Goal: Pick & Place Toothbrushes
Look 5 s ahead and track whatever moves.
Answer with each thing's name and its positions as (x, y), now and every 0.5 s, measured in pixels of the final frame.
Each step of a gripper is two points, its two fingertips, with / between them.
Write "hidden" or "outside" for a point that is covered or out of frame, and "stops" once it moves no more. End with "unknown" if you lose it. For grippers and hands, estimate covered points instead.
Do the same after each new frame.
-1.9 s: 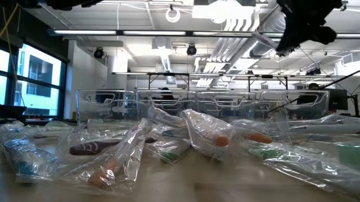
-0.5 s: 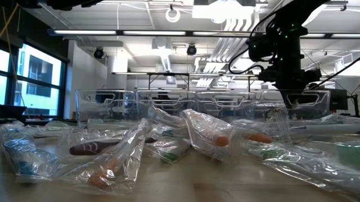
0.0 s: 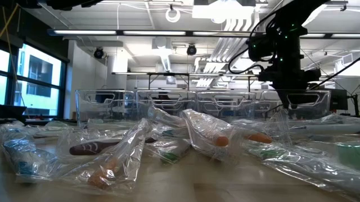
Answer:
clear plastic bin: (106, 108) (106, 108) (106, 108) (106, 108) (106, 108) (105, 108) (101, 107) (96, 107) stops
clear plastic bin: (166, 108) (166, 108) (166, 108) (166, 108) (166, 108) (166, 108) (161, 108) (156, 108) stops
clear plastic bin: (226, 108) (226, 108) (226, 108) (226, 108) (226, 108) (225, 108) (221, 108) (217, 108) stops
clear plastic bin: (293, 108) (293, 108) (293, 108) (293, 108) (293, 108) (292, 108) (284, 109) (277, 109) stops
robot's left gripper: outside outside outside outside outside outside outside outside (108, 1)/(98, 2) stops
robot's right gripper: (288, 107)/(295, 107) (261, 81)/(263, 82) (261, 47)/(262, 47) (294, 79)/(295, 79) (332, 89)/(332, 89) (336, 107)/(336, 106) (314, 106)/(315, 106) (300, 106)/(301, 106) (295, 91)/(295, 91) (262, 43)/(262, 43) outside

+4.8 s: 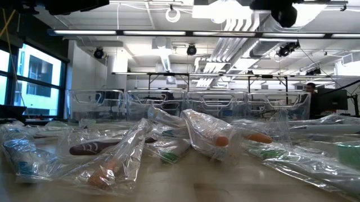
robot's right gripper: (250, 6)/(250, 6) outside (239, 20)/(239, 20) (244, 27)/(244, 27) (247, 51)/(247, 51) (253, 78)/(253, 78) (258, 79)/(264, 85) (263, 109)/(268, 111) (272, 131)/(277, 132) (270, 130)/(275, 131) (271, 138)/(276, 138)

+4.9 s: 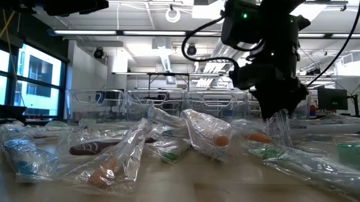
wrapped green toothbrush: (253, 126) (253, 105) (253, 85) (244, 54) (219, 9) (218, 11) (212, 12) (209, 14) (209, 16) (209, 16) (206, 18)
robot's left gripper: (108, 4)/(97, 5) (108, 4)/(97, 5) (108, 5)/(97, 6) outside outside outside outside outside outside outside outside
robot's right gripper: (270, 134)/(275, 134) (275, 140)/(276, 140) (280, 120)/(281, 120) (252, 56)/(252, 57) (215, 3)/(215, 4) (213, 6)/(213, 7) (207, 11)/(207, 12) (206, 11)/(206, 12) (207, 14)/(207, 15) (207, 15)/(207, 15) (205, 1)/(206, 9)

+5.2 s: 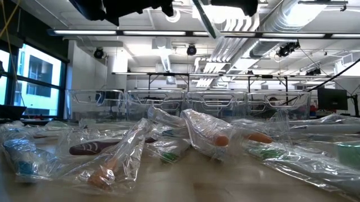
wrapped green toothbrush: (205, 19) (169, 39) (133, 59) (108, 81) (98, 98) (94, 110) (94, 122) stops
robot's left gripper: outside (169, 13)/(169, 12) (137, 46)/(137, 46) (114, 70)/(114, 70) (112, 87)/(112, 87) (112, 95)/(113, 94) (114, 95)/(117, 93) (118, 93)/(120, 90) (127, 49)/(127, 47) (121, 11)/(118, 8) outside
robot's right gripper: outside/(213, 1) outside/(247, 8) (253, 13)/(253, 13) (249, 35)/(249, 35) (249, 39)/(249, 39) (250, 38)/(250, 38) (250, 38)/(250, 38) (250, 38)/(250, 38) (245, 38)/(245, 38) (241, 35)/(241, 36) (239, 33)/(239, 33)

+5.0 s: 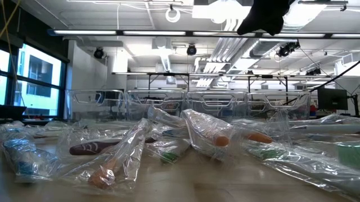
robot's right gripper: (239, 33)/(239, 33) (246, 43)/(246, 43) (255, 55)/(255, 55) (269, 86)/(271, 87) (276, 108)/(280, 109) (276, 130)/(280, 130) (277, 143)/(282, 142) (279, 143)/(282, 143) (285, 142)/(285, 142) (287, 111)/(287, 111) (249, 50)/(250, 51)

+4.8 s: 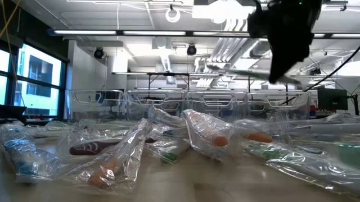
wrapped green toothbrush: (254, 75) (237, 42) (219, 9) (213, 5) (209, 8) (205, 8) (205, 9) (203, 12) (189, 17) (144, 36) (117, 72)
robot's left gripper: outside outside outside outside outside outside outside outside outside (148, 27)/(148, 27) (123, 66)/(123, 66)
robot's right gripper: (271, 79)/(271, 80) outside outside outside outside/(202, 0) outside/(199, 1) outside/(199, 1) outside/(200, 4) outside outside/(231, 1) outside/(231, 2)

